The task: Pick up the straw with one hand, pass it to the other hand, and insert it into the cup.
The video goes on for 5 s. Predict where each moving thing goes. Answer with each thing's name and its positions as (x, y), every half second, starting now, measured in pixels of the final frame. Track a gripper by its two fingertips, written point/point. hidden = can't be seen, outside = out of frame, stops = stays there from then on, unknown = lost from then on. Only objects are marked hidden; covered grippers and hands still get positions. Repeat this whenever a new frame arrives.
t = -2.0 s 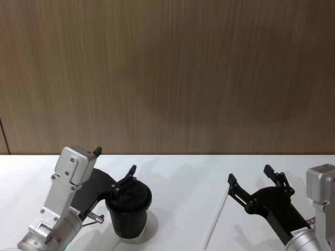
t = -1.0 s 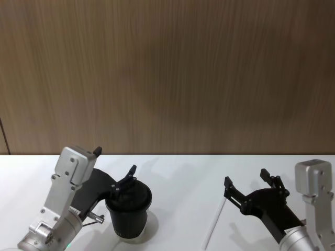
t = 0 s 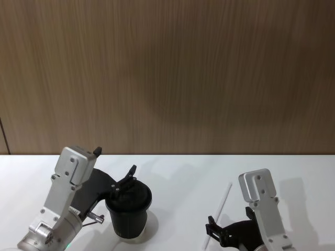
white straw: (218, 215) (218, 215) (218, 215) (218, 215) (218, 215) (218, 215) (219, 215) (214, 214) (213, 192) (211, 170) (208, 149)
robot's right gripper: (212, 219)/(247, 209) (209, 220)/(244, 209) (203, 218)/(237, 208) (205, 217)/(239, 210) (206, 219)/(239, 212) (208, 221)/(240, 214) (212, 223)/(230, 219) (219, 225)/(222, 224) (221, 219)/(222, 219) (222, 193)/(224, 193) (216, 164)/(217, 163)

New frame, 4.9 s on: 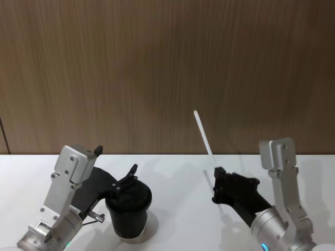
white straw: (210, 153) (198, 134) (186, 115) (180, 113) (177, 114) (176, 114) (176, 114) (176, 114) (176, 114) (175, 114) (172, 113)
robot's left gripper: (102, 147)/(135, 165) (111, 138)/(144, 156) (114, 127)/(146, 143) (119, 122)/(145, 134) (132, 118)/(150, 127) (143, 105)/(156, 110) (154, 99)/(165, 100) (165, 96)/(176, 95) (175, 94)/(184, 94) (177, 92)/(180, 92) (174, 92)/(175, 92)
robot's right gripper: (218, 169)/(219, 169) (206, 143)/(207, 142) (198, 137)/(199, 136) (193, 139)/(194, 139) (191, 141)/(192, 140) stops

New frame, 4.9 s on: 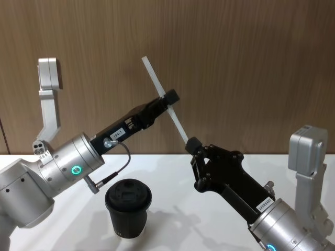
white straw: (172, 113) (172, 113) (172, 117) (154, 124) (134, 124) (117, 123) (109, 129) (110, 133) (112, 132) (116, 132) (118, 132)
robot's left gripper: (175, 92)/(175, 92) (175, 93)/(175, 93) (174, 97)/(175, 97) (159, 104)/(160, 105) (136, 102)/(137, 102) (118, 101)/(119, 101) (112, 108)/(113, 109) (113, 113)/(114, 114) (114, 112)/(115, 112) (119, 112)/(120, 113) (122, 113)/(123, 113)
robot's right gripper: (190, 141)/(191, 140) (185, 142)/(194, 137) (176, 145)/(200, 132) (171, 149)/(206, 130) stops

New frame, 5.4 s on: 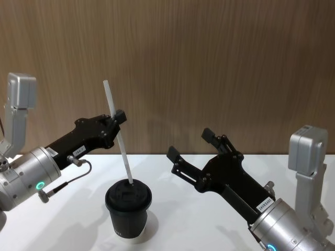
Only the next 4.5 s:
white straw: (118, 132) (118, 134) (118, 138) (120, 151) (124, 171) (125, 176) stops
robot's left gripper: (122, 112)/(123, 113) (122, 114)/(123, 114) (121, 118)/(122, 118) (124, 125)/(125, 125) (125, 129)/(133, 133) (108, 125)/(130, 135) (94, 132)/(122, 145) (107, 149)/(135, 164) (118, 159)/(146, 175) (120, 161)/(149, 178)
robot's right gripper: (171, 149)/(206, 130) (171, 149)/(206, 130) (171, 149)/(206, 130) (171, 149)/(206, 130) (171, 149)/(206, 130) (171, 149)/(206, 130) (171, 149)/(206, 130) (177, 156)/(211, 137) (191, 165)/(225, 145) (197, 168)/(231, 147)

